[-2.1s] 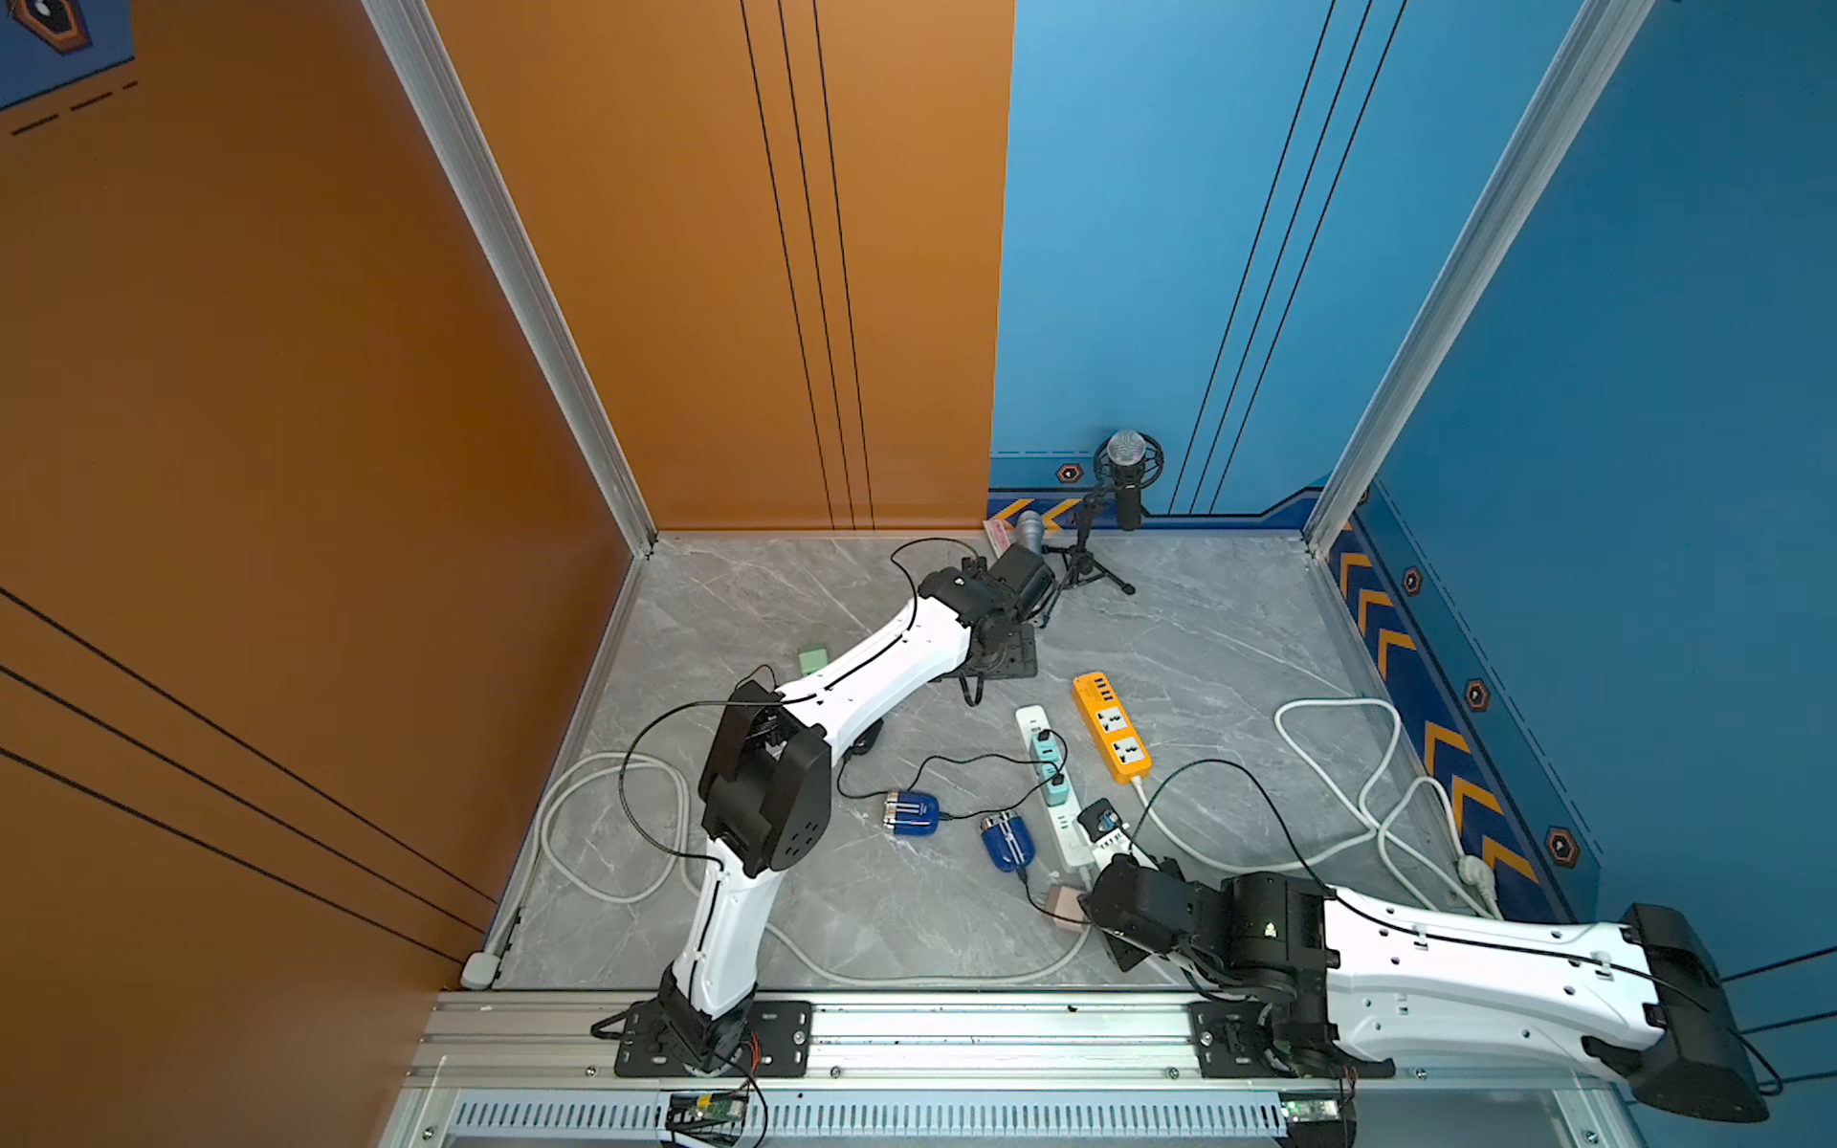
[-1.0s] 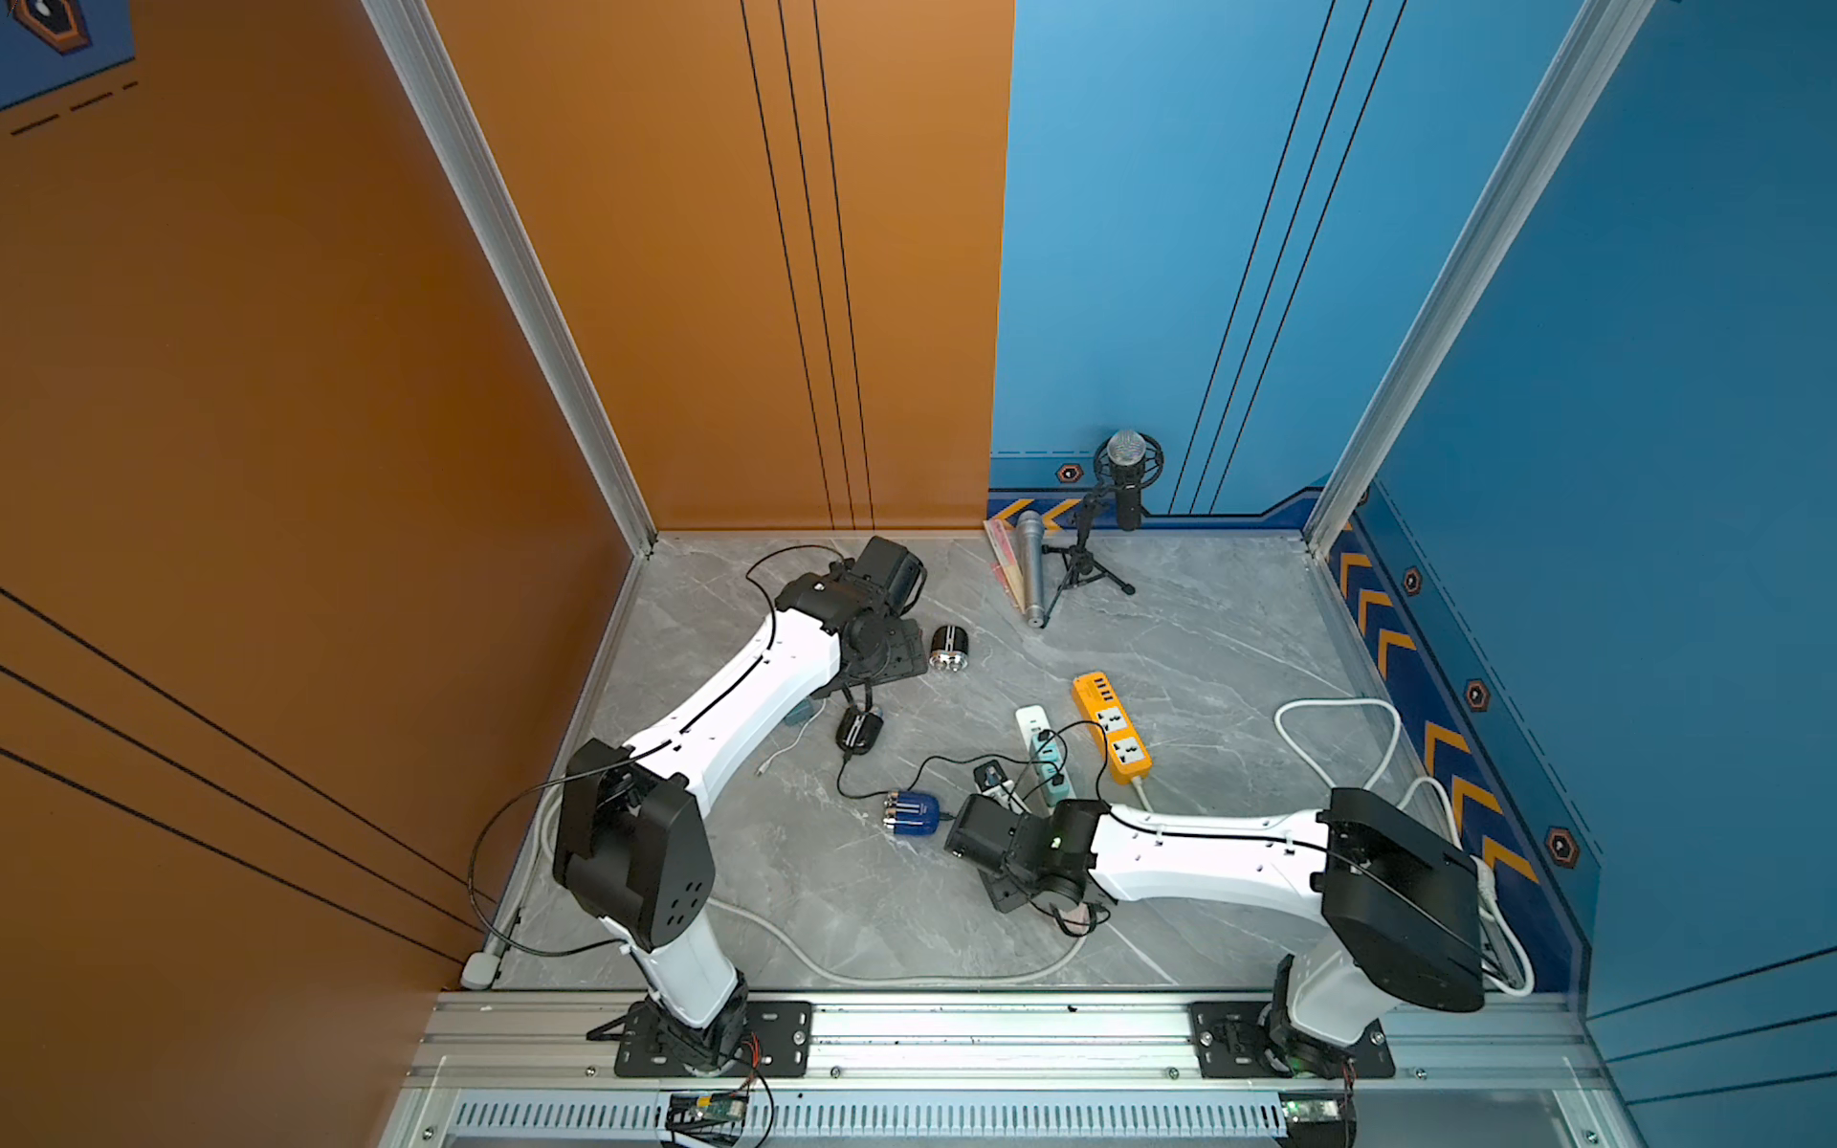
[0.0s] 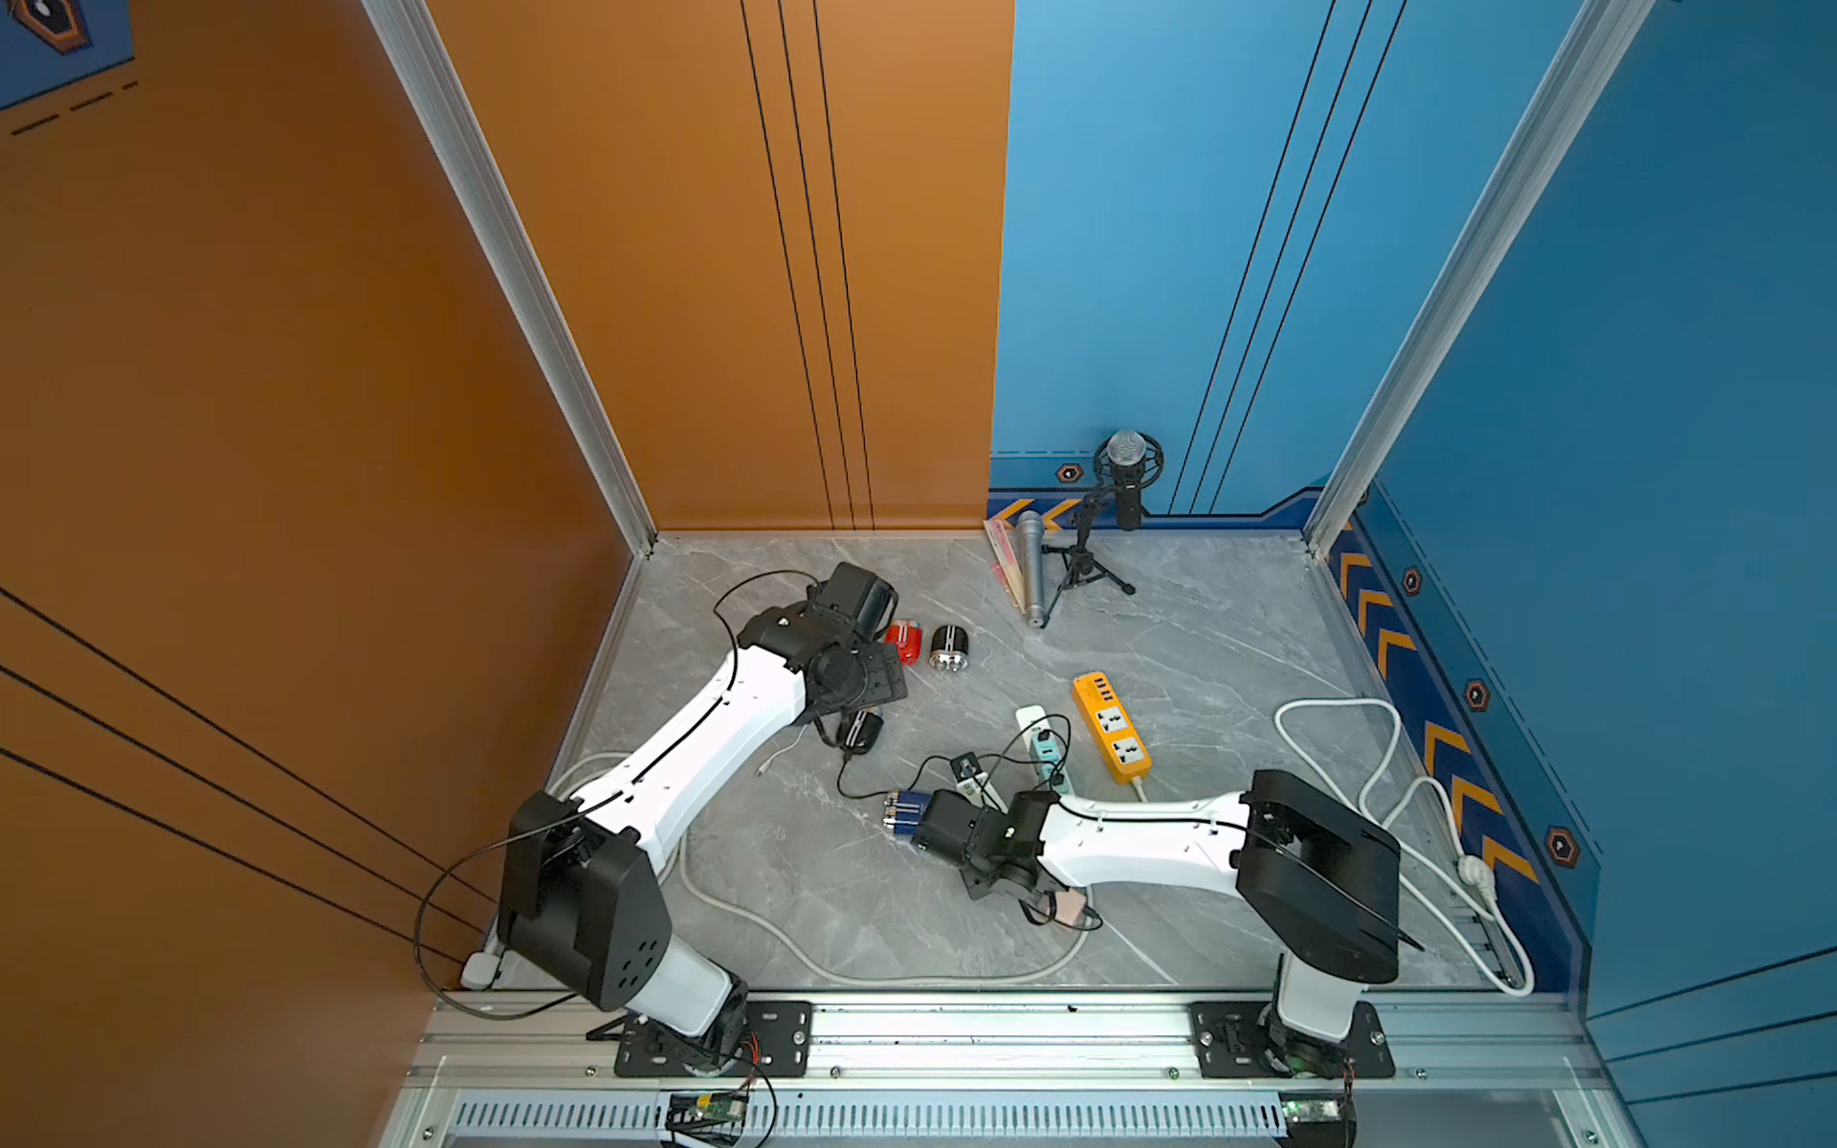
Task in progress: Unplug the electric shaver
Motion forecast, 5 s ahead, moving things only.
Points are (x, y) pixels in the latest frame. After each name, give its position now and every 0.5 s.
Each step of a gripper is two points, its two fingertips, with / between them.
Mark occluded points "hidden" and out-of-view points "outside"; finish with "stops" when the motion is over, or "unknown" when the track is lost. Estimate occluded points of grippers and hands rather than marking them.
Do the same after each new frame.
robot's left gripper: (821, 701)/(889, 683) (811, 786)/(867, 762) (875, 863)/(916, 854) (978, 870)/(1014, 872) (1027, 867)/(1055, 871) (1040, 867)/(1066, 871) (1039, 875)/(1064, 881) (1059, 860)/(1085, 866) (1067, 849)/(1086, 854) (1073, 837)/(1089, 840) (1078, 833)/(1082, 834)
robot's right gripper: (974, 857)/(1014, 839) (981, 834)/(1023, 816) (996, 821)/(1040, 810) (1000, 815)/(1043, 809) (1012, 812)/(1055, 814) (1024, 805)/(1067, 811) (1030, 808)/(1072, 814) (1037, 797)/(1078, 806) stops

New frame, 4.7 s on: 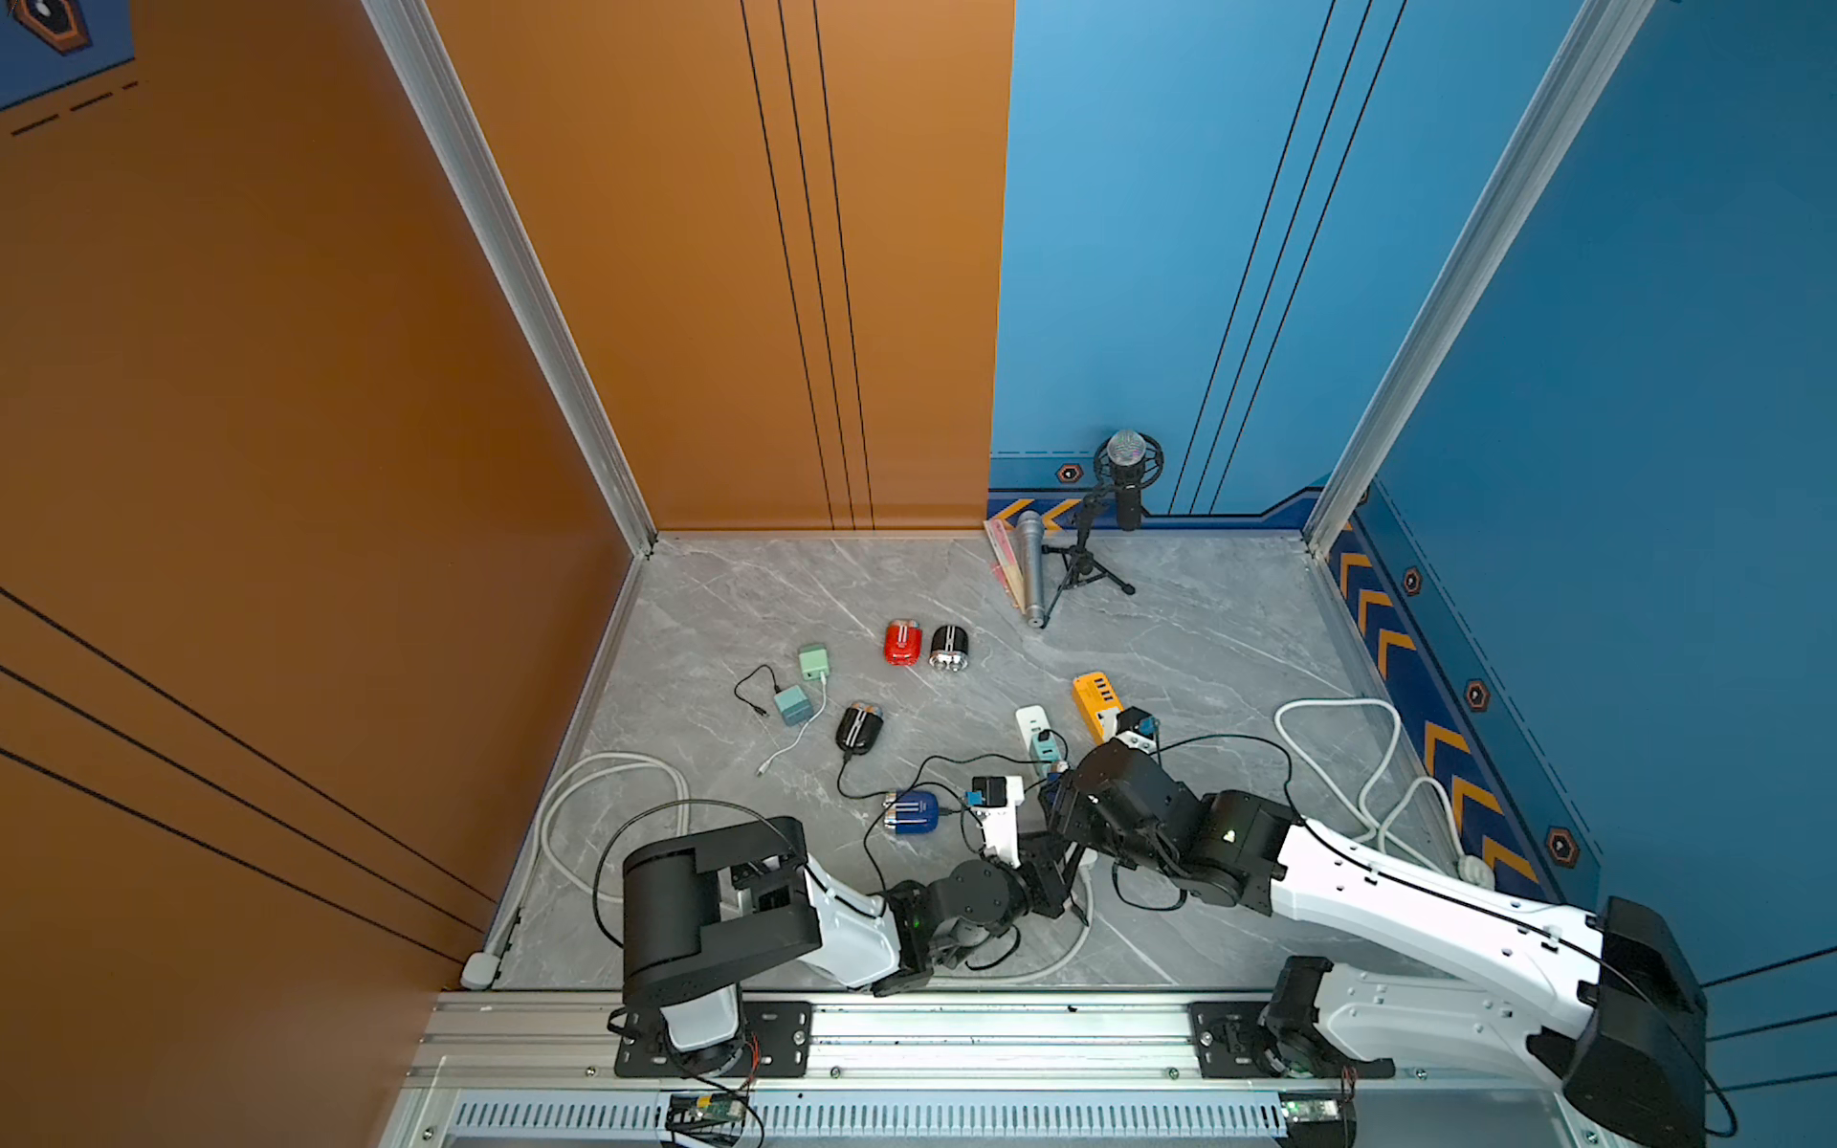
robot's left gripper: (1073, 834)/(1087, 836) (1079, 834)/(1082, 834) (1064, 853)/(1068, 854) (1020, 859)/(1024, 860) (988, 859)/(1008, 857) (967, 868)/(1006, 861) (964, 854)/(1011, 849) (906, 832)/(967, 830) (848, 812)/(913, 802) (819, 788)/(884, 770) (817, 761)/(882, 743)
robot's right gripper: (1042, 795)/(1082, 810) (1042, 793)/(1081, 809) (1060, 762)/(1098, 782) (1061, 750)/(1100, 767) (1079, 751)/(1119, 767) (1065, 713)/(1109, 725) (983, 660)/(1025, 660) (990, 658)/(1028, 657) (988, 662)/(1024, 659) (979, 656)/(1019, 653) (982, 631)/(1032, 626)

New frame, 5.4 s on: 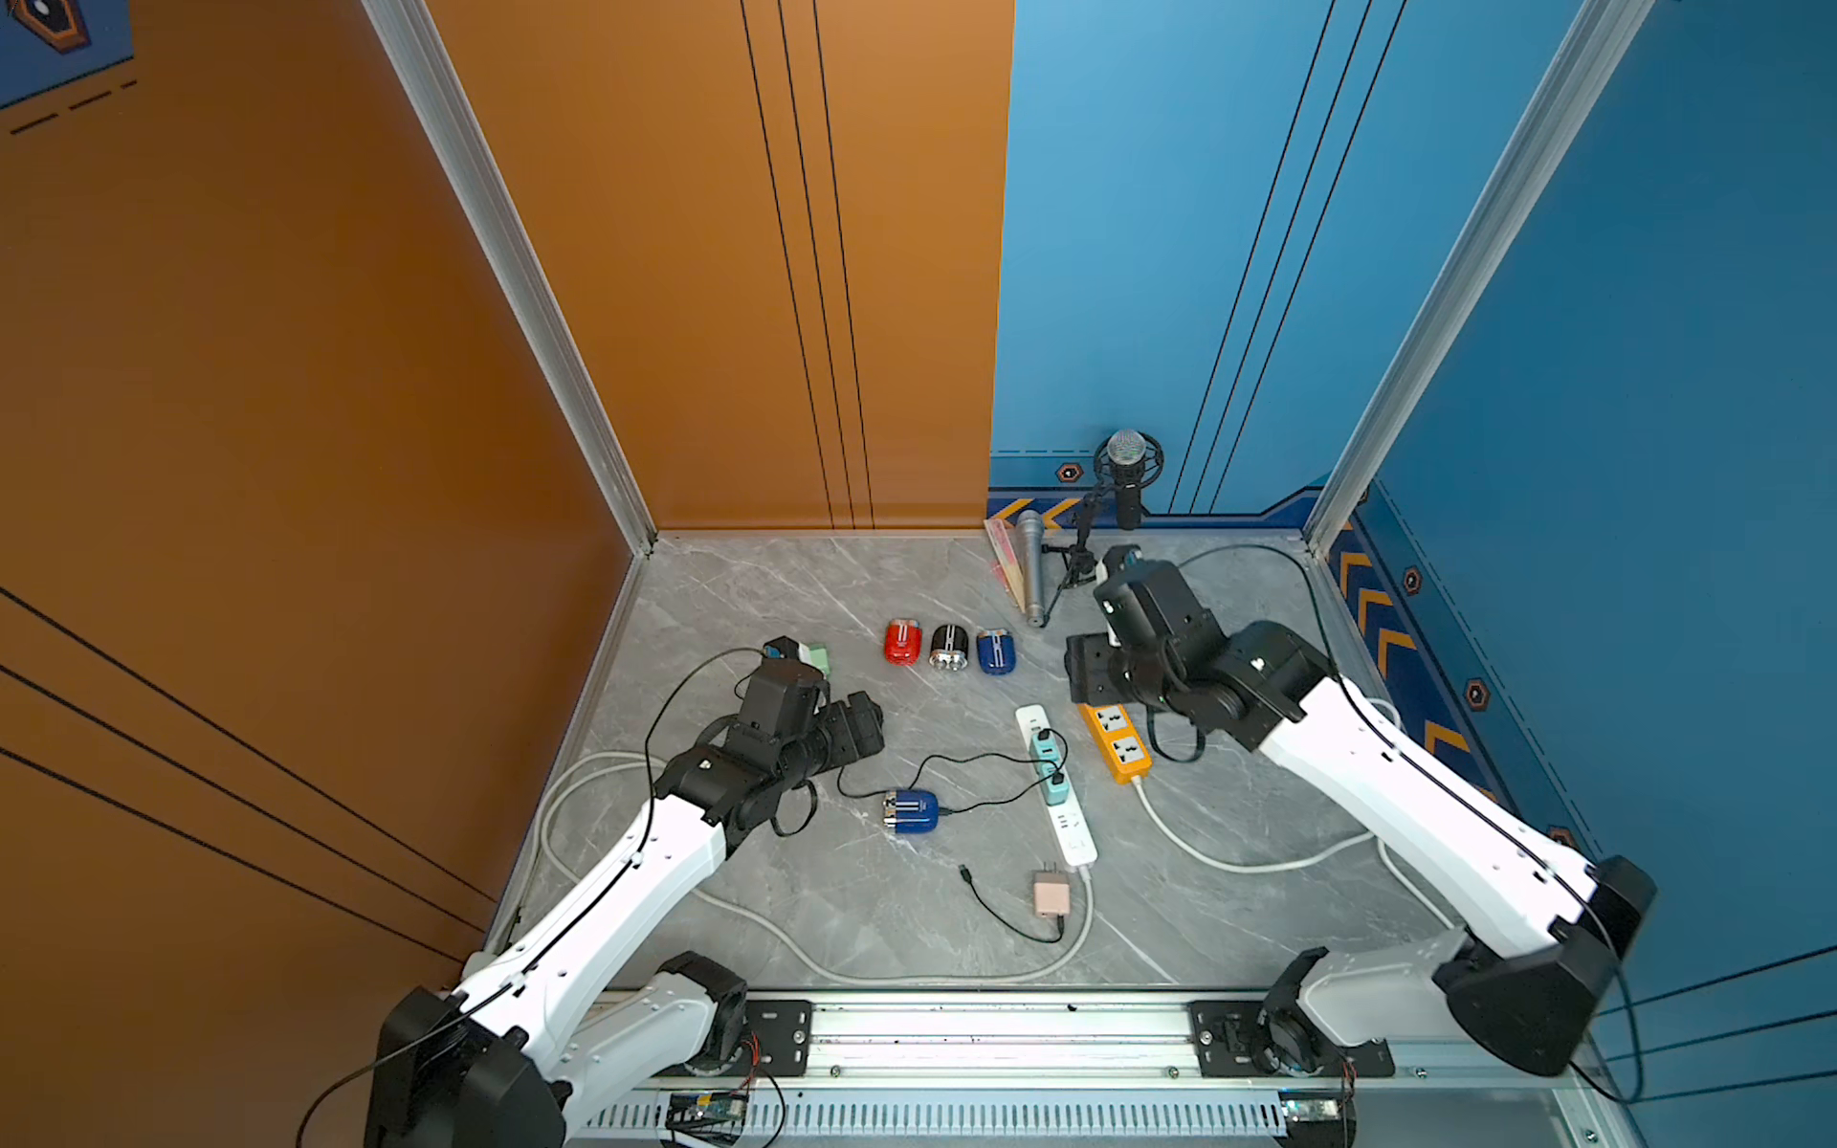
pink charger with black cable: (1051, 895) (1051, 895) hidden hidden hidden hidden hidden hidden hidden (784, 752) (784, 752)
robot's left gripper: (815, 736)/(879, 714) (818, 724)/(880, 701) (815, 718)/(876, 694) (815, 724)/(877, 700) (804, 730)/(867, 705) (745, 657)/(804, 620) (732, 631)/(789, 593) (739, 643)/(796, 606) (758, 616)/(816, 583) (844, 574)/(905, 548) (972, 652)/(1023, 635)
robot's right gripper: (1065, 663)/(1123, 657) (1080, 868)/(1131, 857) (1039, 896)/(1087, 887) (1032, 908)/(1071, 901) (1014, 909)/(1045, 899) (889, 787)/(919, 772) (775, 776)/(801, 761) (772, 766)/(805, 746) (783, 750)/(824, 721) (936, 705)/(984, 677) (1120, 741)/(1167, 737)

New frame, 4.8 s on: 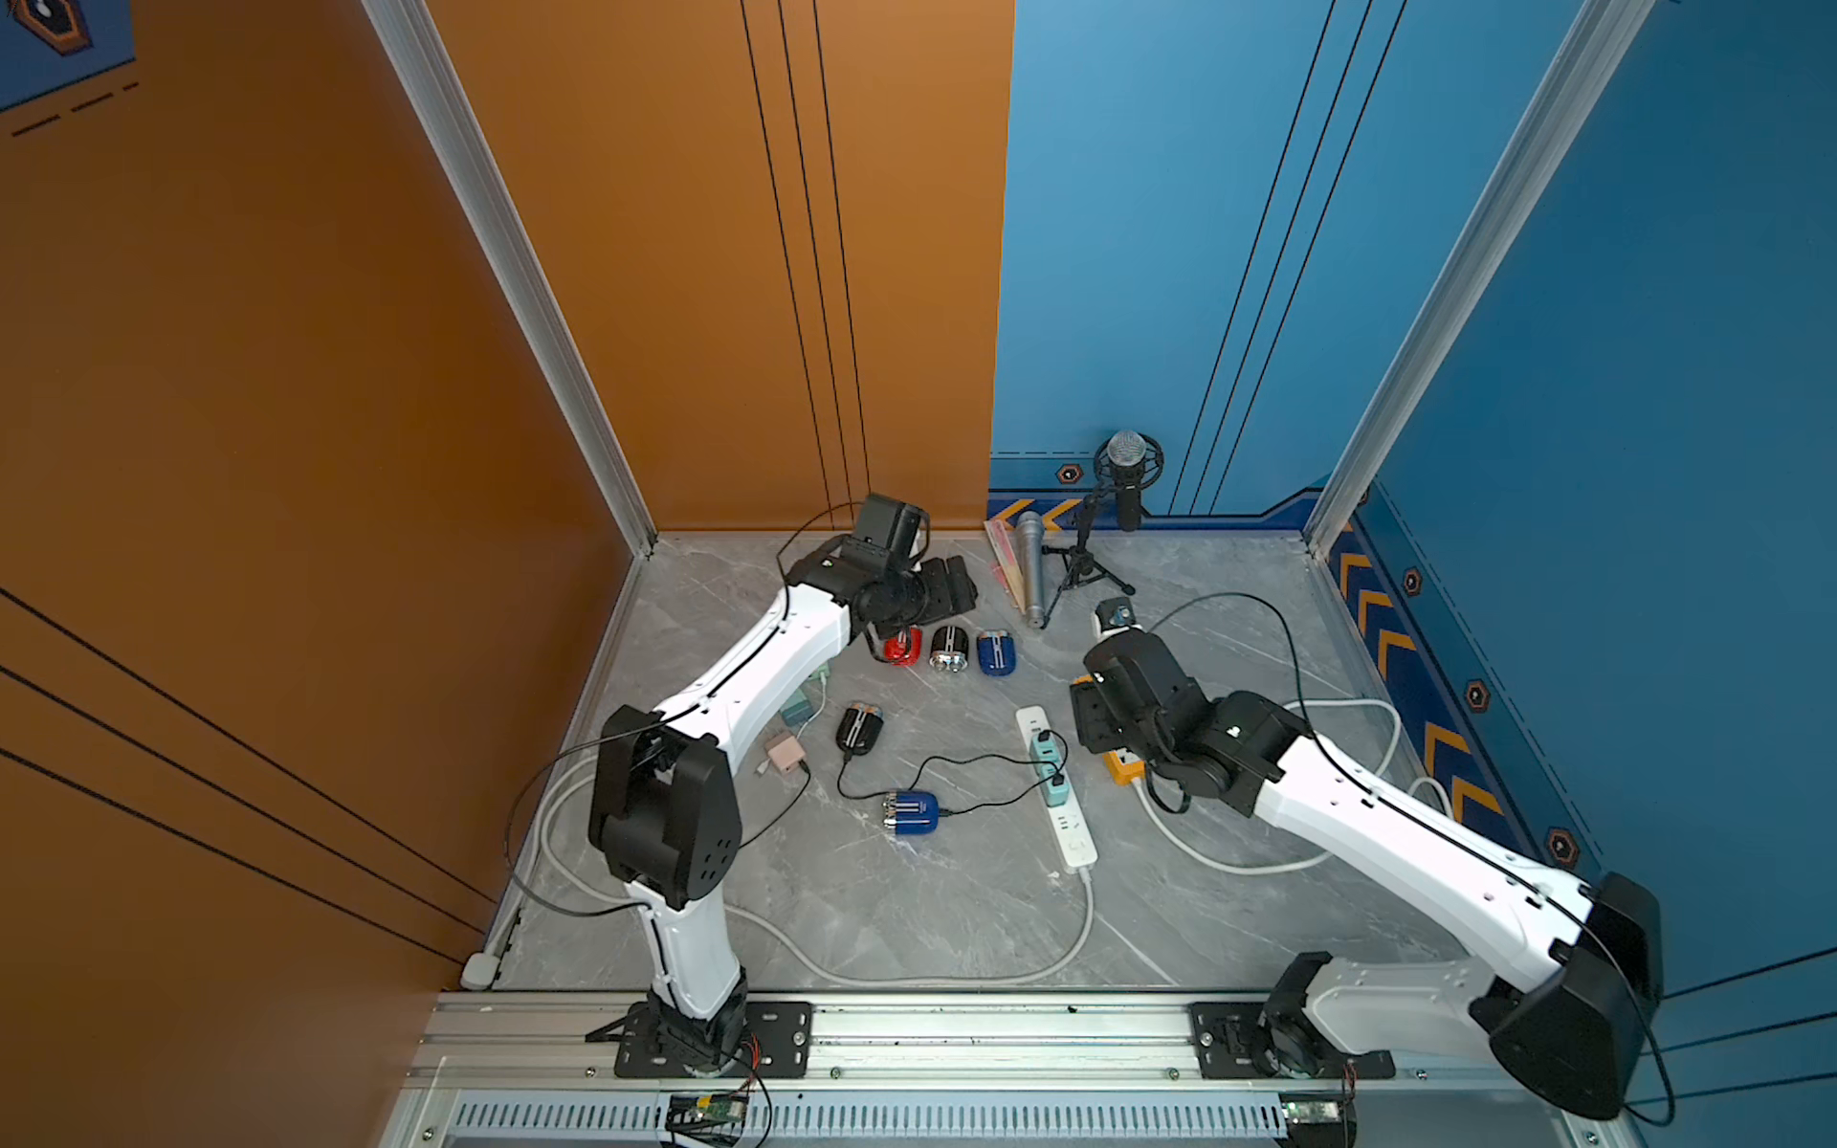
robot's left gripper: (919, 612)/(976, 592) (1001, 697)/(1048, 678) (1001, 716)/(1049, 694) (1003, 733)/(1050, 718) (1016, 732)/(1045, 722) stops
robot's right gripper: (1076, 695)/(1127, 685) (1114, 794)/(1157, 791) (1107, 796)/(1149, 793) (1122, 796)/(1163, 797) (1105, 800)/(1143, 797) (1055, 822)/(1088, 808) (1042, 809)/(1073, 793) (1040, 797)/(1059, 788) stops

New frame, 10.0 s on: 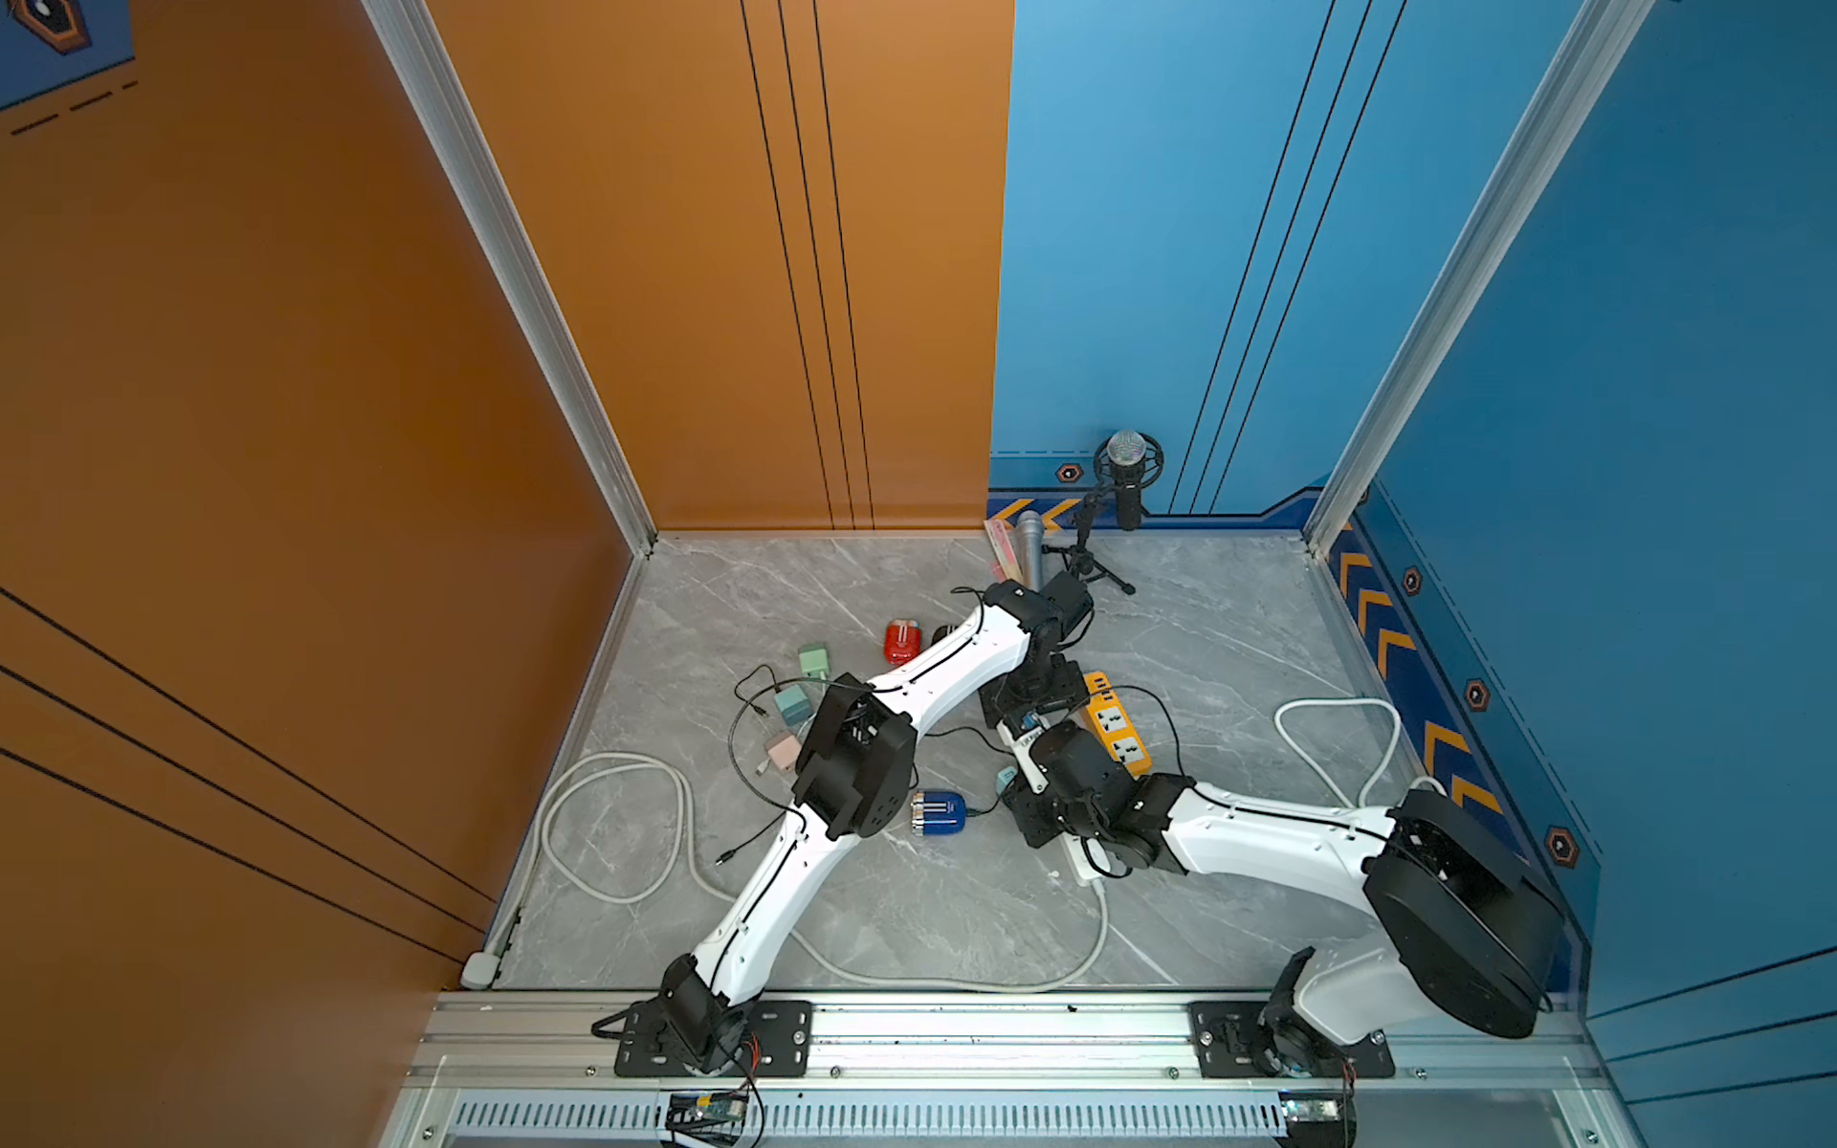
blue electric shaver with white stripes: (939, 812) (939, 812) (945, 813) (981, 821) (1025, 835) (1029, 836) stops
white power strip: (1062, 804) (1062, 804) (1066, 808) (1086, 827) (1099, 841) stops
robot's left gripper: (1008, 726)/(1070, 710) (997, 707)/(1062, 693) (989, 696)/(1054, 682) (958, 658)/(1028, 646) (924, 680)/(995, 673) stops
robot's right gripper: (1005, 797)/(1021, 788) (996, 799)/(1014, 787) (1001, 792)/(1030, 772) (1031, 810)/(1067, 783) (1038, 814)/(1072, 788) (1065, 833)/(1106, 811) (1075, 838)/(1122, 823) (1058, 848)/(1107, 836) (1042, 857)/(1096, 851) (1054, 881)/(1111, 870) (1067, 879)/(1124, 865)

